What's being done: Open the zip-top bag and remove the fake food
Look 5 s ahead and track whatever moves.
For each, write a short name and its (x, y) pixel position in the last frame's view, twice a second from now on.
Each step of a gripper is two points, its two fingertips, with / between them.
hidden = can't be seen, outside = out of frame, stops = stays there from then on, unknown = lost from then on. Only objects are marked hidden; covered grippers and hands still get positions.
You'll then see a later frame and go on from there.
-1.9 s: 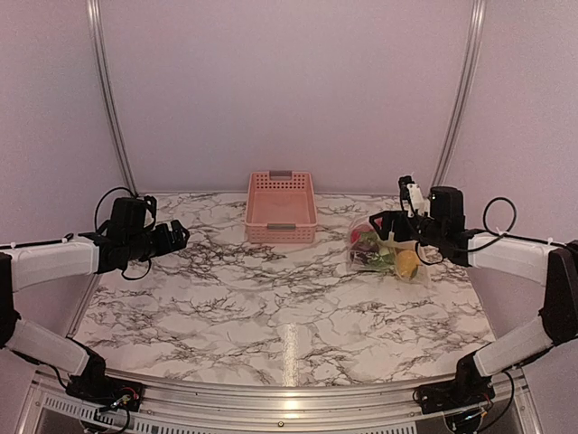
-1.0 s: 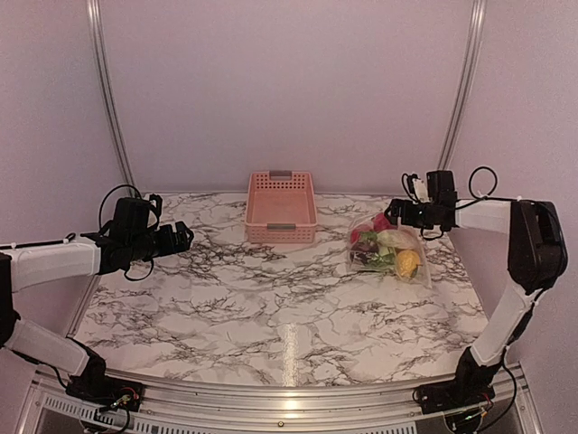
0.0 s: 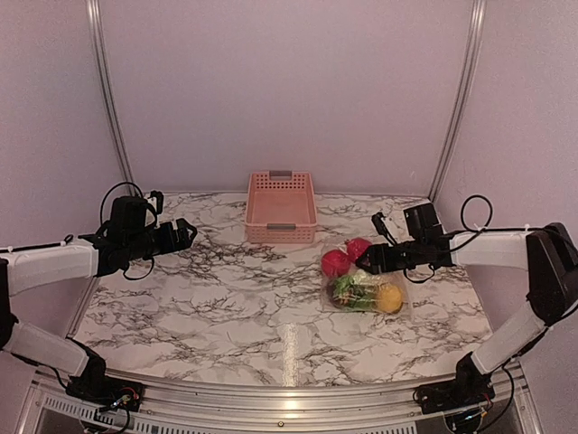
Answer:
clear zip-top bag of fake food: (363, 279) (321, 292) (283, 289) (273, 288) (273, 288) (273, 286) (275, 278) (277, 273) stops
fake orange: hidden hidden (273, 263) (273, 263) (273, 263) (274, 261) (276, 254) (282, 254) (283, 257) stops
white fake radish with green leaves: (368, 280) (324, 294) (292, 287) (284, 285) (284, 285) (285, 285) (289, 284) (291, 287) (289, 291) (287, 295) (286, 295)
robot's left gripper: (168, 238)/(196, 231) (172, 241)/(198, 233) (176, 246)/(200, 237) (202, 252)/(224, 246) (230, 242)/(250, 233) (249, 249)/(256, 245) (255, 231)/(255, 231) (262, 219)/(262, 219) (257, 227)/(257, 227) (254, 225)/(254, 225) (252, 227)/(252, 227)
robot's right gripper: (356, 264)/(374, 261) (307, 278)/(321, 269) (250, 274)/(263, 257) (324, 263)/(344, 257) (342, 270)/(359, 274) (323, 263)/(333, 269) (323, 243)/(331, 246) (316, 227)/(324, 215) (304, 248)/(309, 229) (309, 241)/(314, 222) (302, 257)/(305, 250)

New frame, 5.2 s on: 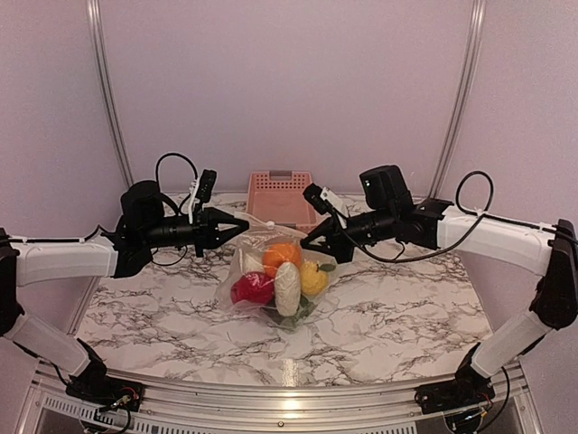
clear zip-top bag of fake food: (278, 273) (289, 257) (281, 286) (281, 286) (281, 286) (281, 286) (281, 285) (278, 284) (271, 280) (264, 276) (266, 277)
fake orange: (283, 259) (284, 246) (275, 278) (275, 278) (275, 278) (275, 278) (275, 278) (273, 277) (264, 274) (256, 270) (255, 274)
white fake radish with green leaves: (287, 293) (302, 270) (287, 301) (287, 301) (287, 301) (287, 301) (287, 301) (283, 301) (274, 299) (265, 296) (262, 299)
robot's left gripper: (248, 225)/(248, 226) (231, 226)/(238, 244) (236, 246)/(241, 261) (237, 258)/(239, 269) (238, 264)/(238, 265) (239, 262)/(239, 263) (237, 259)/(237, 260) (235, 254)/(236, 254) (226, 247)/(226, 248) (213, 236)/(214, 237) (217, 239)/(217, 239)
robot's right gripper: (301, 246)/(302, 245) (292, 247)/(292, 246) (288, 266)/(288, 266) (288, 266)/(288, 265) (278, 264)/(282, 248) (240, 272)/(243, 255) (245, 262)/(245, 257) (249, 257)/(249, 253) (276, 257)/(276, 254) (309, 265)/(311, 262) (319, 279)/(326, 263)

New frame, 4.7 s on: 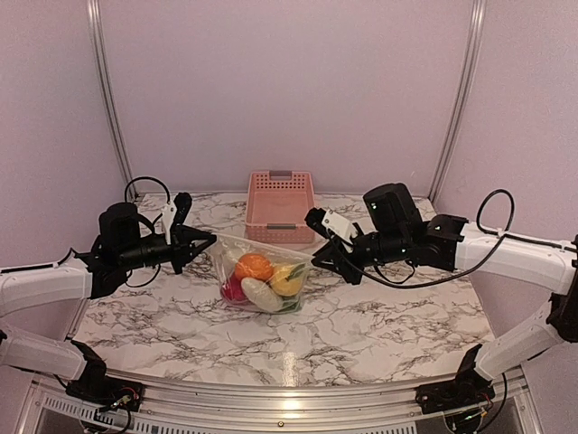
clear zip-top bag of fake food: (262, 275) (269, 278) (270, 279) (271, 278) (277, 275) (298, 277) (319, 279) (315, 275) (326, 271) (329, 276) (326, 277)
fake orange: (254, 269) (256, 277) (256, 279) (258, 277) (267, 277) (291, 287) (315, 298) (305, 296) (309, 284) (307, 277) (302, 275)
white fake radish with green leaves: (263, 296) (262, 302) (263, 305) (263, 303) (268, 299) (291, 285) (313, 271) (313, 264) (323, 261) hidden hidden
robot's left gripper: (213, 236)/(214, 237) (224, 247)/(225, 248) (229, 254)/(229, 255) (229, 256)/(229, 256) (232, 236)/(237, 243) (242, 215)/(263, 221) (229, 238)/(248, 237) (253, 284)/(271, 285) (289, 266)/(289, 266) (293, 261)/(293, 260) (255, 256)/(271, 258)
robot's right gripper: (315, 263)/(317, 259) (310, 255)/(317, 237) (276, 259)/(282, 242) (270, 249)/(272, 246) (289, 238)/(290, 237) (359, 228)/(360, 228) (331, 238)/(331, 238) (304, 233)/(305, 233) (322, 233)/(323, 233) (322, 247)/(324, 246) (314, 247)/(315, 247)

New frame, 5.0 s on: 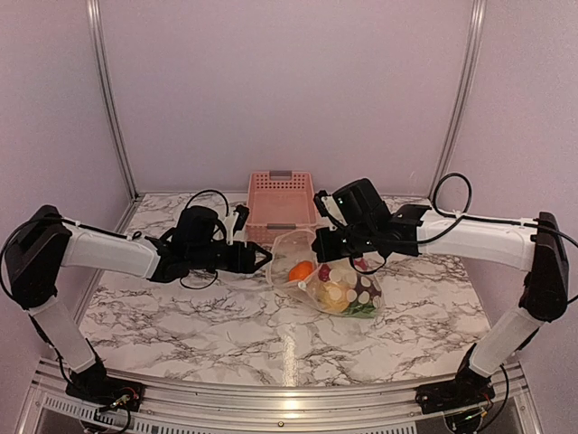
fake orange: (303, 275) (302, 274) (302, 274) (302, 275) (303, 274) (302, 273) (288, 257) (271, 236) (267, 199) (274, 193) (276, 196)
robot's left gripper: (255, 256)/(271, 258) (282, 257)/(300, 262) (291, 272)/(310, 279) (291, 273)/(300, 276) (292, 268)/(311, 277) (296, 274)/(311, 281) (282, 270)/(295, 276) (261, 235)/(274, 238) (257, 188)/(270, 187) (267, 191)/(281, 192) (266, 196)/(284, 198)
robot's right gripper: (314, 247)/(315, 247) (315, 253)/(315, 252) (315, 251)/(316, 251) (317, 253)/(318, 253) (317, 254)/(318, 254) (317, 255)/(318, 255) (319, 257)/(320, 257) stops

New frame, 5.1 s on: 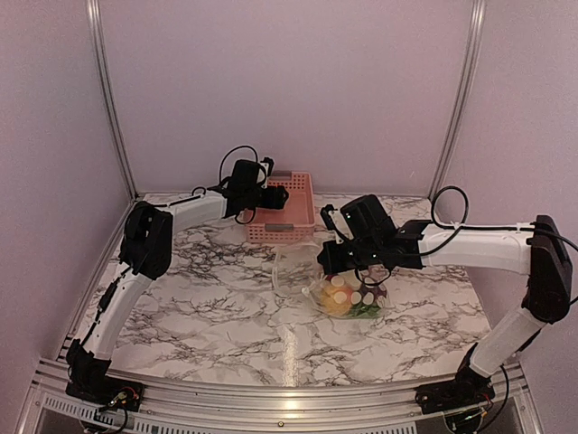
clear zip-top bag of fake food: (330, 281) (329, 282) (329, 283) (329, 282) (330, 285) (332, 288) (333, 292) (334, 294) stops
robot's left gripper: (264, 194)/(286, 197) (256, 177)/(281, 178) (247, 188)/(269, 192) (272, 255)/(285, 270) (304, 277)/(313, 294) (319, 279)/(327, 304) (317, 282)/(324, 307) (320, 288)/(324, 309) (321, 290)/(327, 311) (326, 293)/(331, 313) (317, 299)/(320, 312)
robot's right gripper: (319, 259)/(320, 259) (318, 261)/(319, 261) (316, 262)/(316, 262) (314, 260)/(314, 260) (310, 264)/(311, 264) (312, 265)/(312, 265) (317, 271)/(317, 271) (321, 276)/(322, 276) (323, 276)/(324, 276) (328, 279)/(329, 279) (326, 279)/(327, 279)

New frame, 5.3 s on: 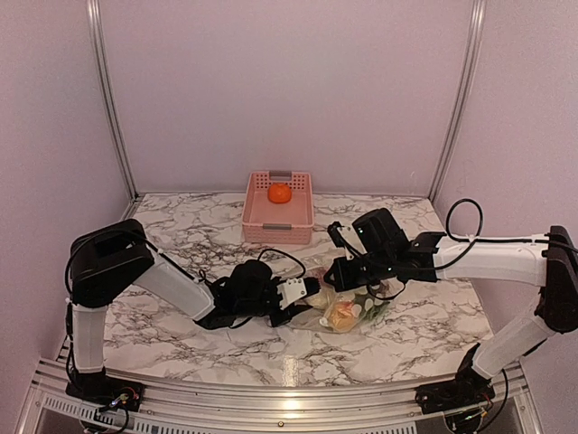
clear zip-top bag of fake food: (335, 296) (333, 294) (331, 294) (331, 294) (331, 294) (331, 294) (331, 294) (331, 294) (330, 291) (328, 284) (319, 282)
white fake radish with green leaves: (325, 295) (315, 293) (284, 295) (252, 258) (243, 186) (257, 169) (260, 180) (258, 200) (257, 212) stops
robot's left gripper: (306, 294)/(310, 307) (289, 288)/(292, 302) (252, 294)/(258, 307) (217, 268)/(226, 279) (218, 196)/(230, 199) (239, 186)/(251, 185) (246, 195)/(258, 194) (238, 203)/(268, 199) (229, 194)/(260, 193) (238, 248)/(259, 254) (277, 271)/(289, 279)
robot's right gripper: (326, 278)/(326, 278) (326, 275)/(326, 275) (326, 275)/(327, 275) (325, 275)/(326, 275) (324, 275)/(324, 275) (324, 276)/(324, 276) (323, 277)/(324, 277) (323, 277)/(323, 277) (318, 275)/(318, 274) (303, 263)/(303, 262) (291, 260)/(291, 260)

